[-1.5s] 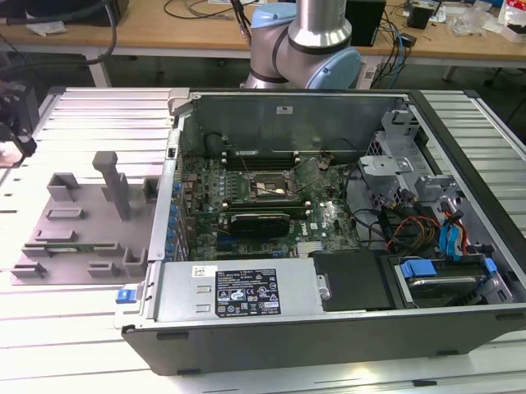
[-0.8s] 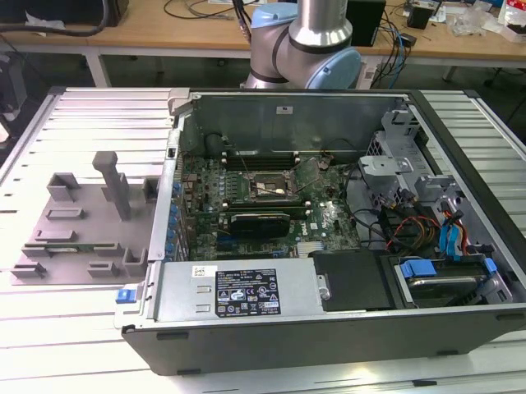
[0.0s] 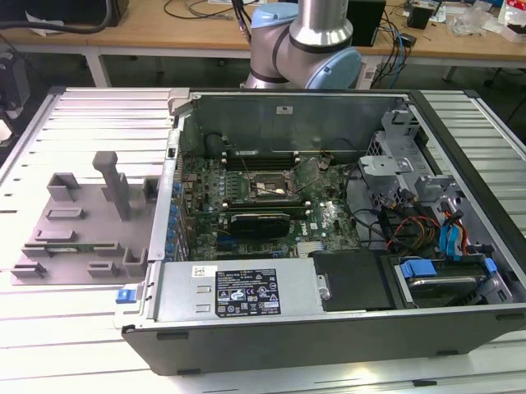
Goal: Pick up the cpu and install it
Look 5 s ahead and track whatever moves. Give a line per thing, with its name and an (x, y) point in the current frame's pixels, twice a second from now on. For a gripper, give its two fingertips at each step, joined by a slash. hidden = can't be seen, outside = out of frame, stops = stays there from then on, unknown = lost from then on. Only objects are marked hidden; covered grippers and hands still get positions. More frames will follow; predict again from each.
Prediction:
square silver CPU: (1, 133) (8, 133) (16, 133) (23, 133) (31, 133) (39, 133) (48, 133) (56, 133) (66, 133) (79, 133) (93, 133)
gripper: (25, 137)/outside (33, 137)/outside (40, 137)/(4, 137) (51, 137)/(14, 137) (59, 137)/(23, 137) (68, 137)/(32, 137) (78, 137)/(42, 137) (87, 136)/(51, 137) (93, 136)/(58, 137) (104, 136)/(68, 137) (115, 136)/(80, 136)

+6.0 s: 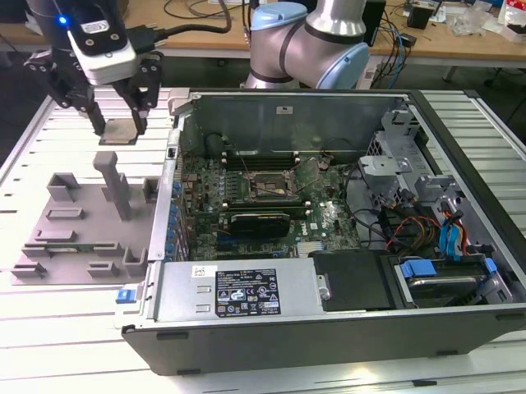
square silver CPU: (119, 132) (136, 132) (152, 132) (169, 132) (186, 132) (204, 132) (224, 133) (245, 133) (267, 133) (277, 134) (278, 135)
gripper: (143, 136)/(108, 136) (157, 135)/(123, 136) (173, 135)/(139, 136) (193, 135)/(159, 136) (206, 135)/(172, 136) (223, 135)/(189, 136) (247, 135)/(214, 136) (264, 135)/(231, 136) (284, 135)/(252, 136) (292, 135)/(259, 136) (293, 137)/(261, 138)

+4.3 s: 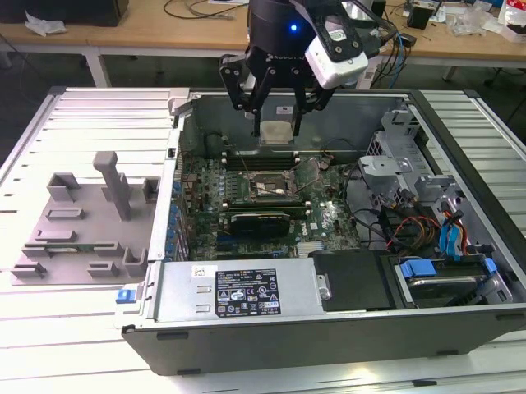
square silver CPU: (276, 133) (278, 134) (277, 136) (277, 138) (276, 141) (275, 142) (274, 144) (273, 146) (272, 148) stops
gripper: (292, 135)/(259, 135) (293, 136)/(260, 137) (293, 139)/(261, 141) (292, 139)/(260, 141) (291, 143)/(260, 144) (289, 143)/(260, 144) (288, 144)/(259, 146) (287, 147)/(258, 148) (286, 148)/(258, 149) (285, 150)/(257, 152) (285, 152)/(257, 153)

